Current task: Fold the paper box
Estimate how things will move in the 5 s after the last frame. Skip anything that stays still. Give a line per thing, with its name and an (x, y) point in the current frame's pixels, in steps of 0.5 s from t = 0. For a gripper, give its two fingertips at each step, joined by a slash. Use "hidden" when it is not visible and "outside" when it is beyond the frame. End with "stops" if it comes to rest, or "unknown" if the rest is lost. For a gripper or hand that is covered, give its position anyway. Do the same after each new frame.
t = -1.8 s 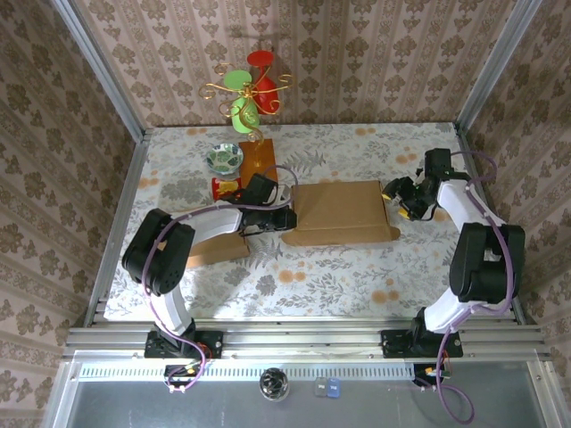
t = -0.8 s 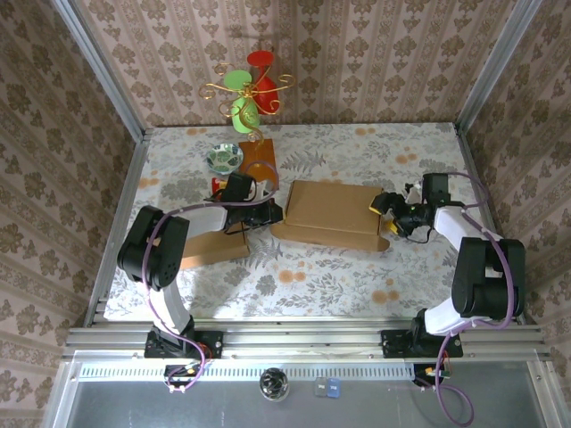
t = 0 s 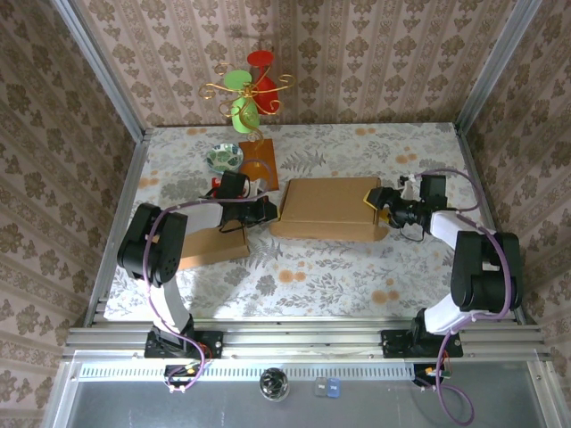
brown cardboard box with lid flaps: (328, 210) (327, 208) (328, 205) (329, 203) (330, 208) (331, 220) (333, 224) (337, 224) (336, 218) (334, 209) (334, 208)
robot's left gripper: (278, 215)/(278, 215) (277, 211)/(280, 209) (271, 200)/(278, 196) (279, 188)/(292, 209) (280, 194)/(286, 227) (287, 207)/(288, 229) (292, 210)/(293, 230) (297, 208)/(297, 231) (302, 202)/(302, 221) (302, 196)/(305, 213) (303, 198)/(307, 213)
robot's right gripper: (364, 198)/(374, 211) (359, 197)/(366, 205) (360, 195)/(367, 205) (363, 195)/(366, 211) (362, 201)/(364, 218) (359, 218)/(361, 236) (360, 219)/(361, 238) (364, 218)/(364, 237) (372, 214)/(371, 236) (398, 186)/(397, 210) (375, 198)/(381, 219)

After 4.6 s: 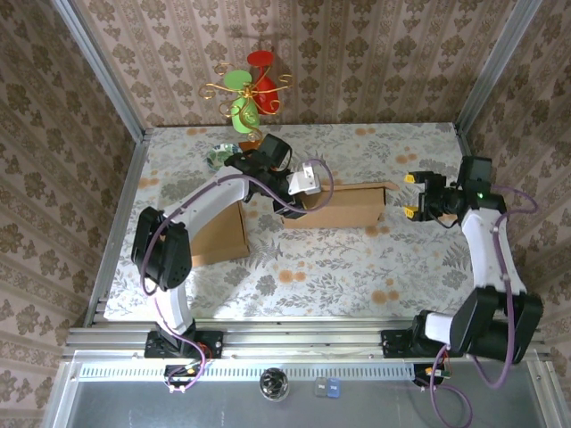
brown cardboard box with lid flaps: (334, 207) (334, 209) (335, 212) (335, 212) (335, 212) (338, 214) (331, 216) (323, 219) stops
robot's left gripper: (302, 196)/(305, 212) (303, 199)/(306, 213) (305, 204)/(309, 219) (306, 206)/(310, 222) (307, 207)/(310, 223) (309, 208)/(311, 221) (299, 212)/(300, 224) (290, 212)/(291, 225) stops
robot's right gripper: (405, 181)/(404, 206) (366, 199)/(372, 219) (357, 197)/(363, 214) (359, 200)/(363, 214) (359, 200)/(363, 213) (360, 197)/(369, 212) (388, 184)/(404, 189) (378, 193)/(393, 193) (371, 196)/(385, 194) (371, 198)/(379, 197) (373, 200)/(377, 199)

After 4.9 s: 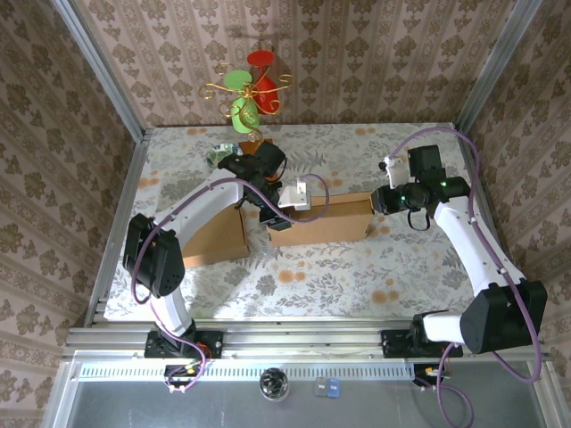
robot's left gripper: (288, 213)/(289, 225) (288, 212)/(289, 225) (289, 213)/(291, 224) (288, 201)/(294, 219) (283, 194)/(292, 213) (263, 185)/(274, 197) (253, 190)/(264, 198) (253, 194)/(260, 201) (256, 198)/(260, 201) (264, 202)/(266, 204) (263, 206)/(269, 211)

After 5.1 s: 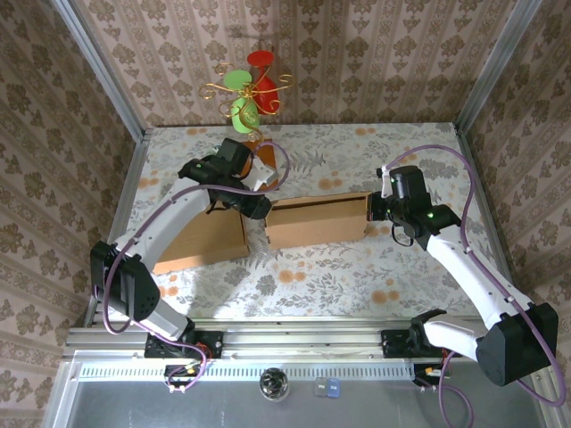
robot's left gripper: (261, 207)/(267, 211) (259, 210)/(261, 211) (260, 212)/(260, 212) (259, 212)/(259, 212) (259, 213)/(259, 213) (260, 213)/(260, 213) (259, 213)/(260, 213) (260, 213)/(260, 213) (260, 212)/(260, 212) (260, 213)/(260, 213) (258, 220)/(266, 219)
robot's right gripper: (370, 199)/(371, 199) (370, 200)/(370, 200) (368, 200)/(369, 200) (365, 201)/(365, 200) (363, 200)/(364, 200) (363, 200)/(364, 200) (363, 208)/(376, 211) (371, 195)/(378, 214) (359, 192)/(362, 223) (352, 198)/(354, 220) (352, 200)/(354, 218)

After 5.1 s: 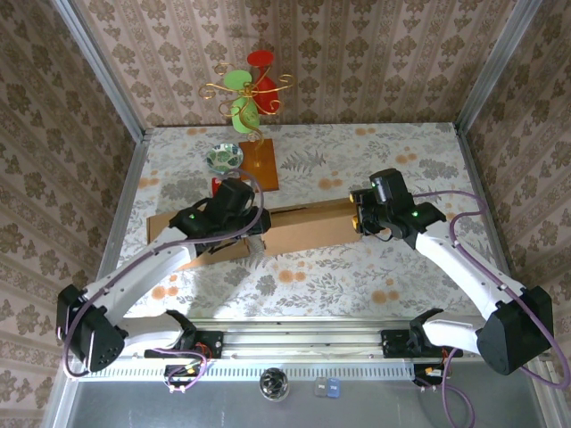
brown cardboard box with lid flaps: (311, 226) (311, 226) (311, 226) (310, 226) (311, 226) (312, 226) (313, 227) (316, 229) (324, 235) stops
robot's left gripper: (257, 221)/(266, 220) (246, 219)/(255, 207) (255, 225)/(262, 213) (256, 229)/(262, 219) (259, 227)/(262, 223) (259, 227)/(261, 222) (259, 225)/(262, 222) (261, 226)/(263, 224) (270, 245)/(272, 244) (265, 253)/(271, 251) (171, 201)/(200, 185)
robot's right gripper: (352, 200)/(354, 218) (352, 200)/(354, 218) (352, 201)/(354, 218) (352, 205)/(355, 222) (356, 208)/(359, 224) (362, 205)/(366, 220) (362, 211)/(366, 226) (366, 215)/(369, 240) (372, 227)/(373, 253) (376, 231)/(385, 263) (402, 203)/(434, 218)

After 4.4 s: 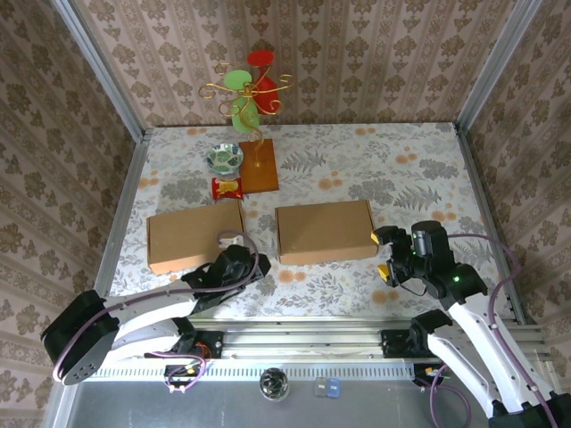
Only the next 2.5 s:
robot's left gripper: (265, 261)/(268, 260) (188, 200)/(214, 183) (150, 214)/(183, 209) (150, 209)/(181, 205) (156, 204)/(186, 201) (164, 200)/(194, 197)
robot's right gripper: (374, 236)/(379, 264) (405, 195)/(434, 214) (386, 216)/(419, 218) (386, 197)/(418, 199) stops

